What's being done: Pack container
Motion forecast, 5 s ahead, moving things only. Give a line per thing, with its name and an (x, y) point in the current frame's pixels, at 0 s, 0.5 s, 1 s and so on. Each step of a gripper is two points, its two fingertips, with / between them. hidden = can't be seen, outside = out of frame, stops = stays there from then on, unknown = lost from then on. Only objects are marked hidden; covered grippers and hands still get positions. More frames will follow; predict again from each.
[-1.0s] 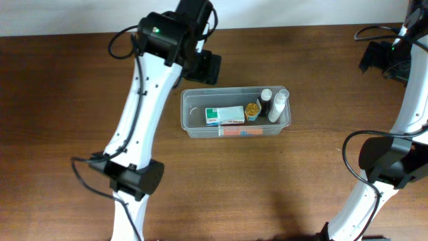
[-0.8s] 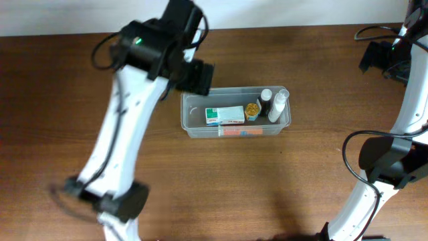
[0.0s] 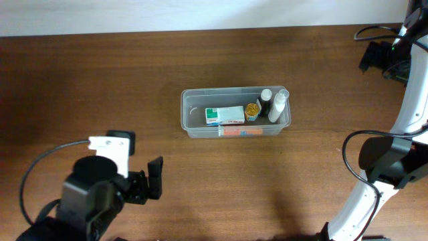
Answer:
robot's left gripper: (118, 156)/(160, 160) (115, 163)/(157, 166) (135, 148)/(171, 158) (126, 154)/(161, 161) (106, 155)/(144, 155) (107, 151)/(145, 152) (103, 154)/(141, 154) stops
robot's right gripper: (365, 70)/(400, 83) (365, 70)/(400, 83) (365, 70)/(400, 83) (365, 70)/(400, 83) (365, 70)/(400, 83) (365, 70)/(400, 83) (365, 70)/(400, 83) (365, 70)/(400, 83) (365, 70)/(400, 83) (372, 57)/(409, 72) (364, 37)/(408, 51)

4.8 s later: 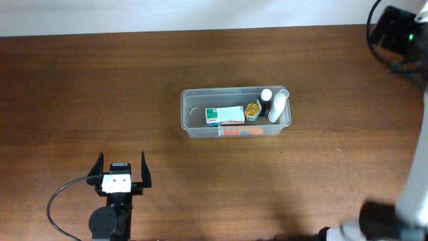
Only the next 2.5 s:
robot's right gripper: (380, 23)/(423, 38) (328, 88)/(368, 95) (307, 137)/(342, 137) (299, 146)/(333, 145) stops

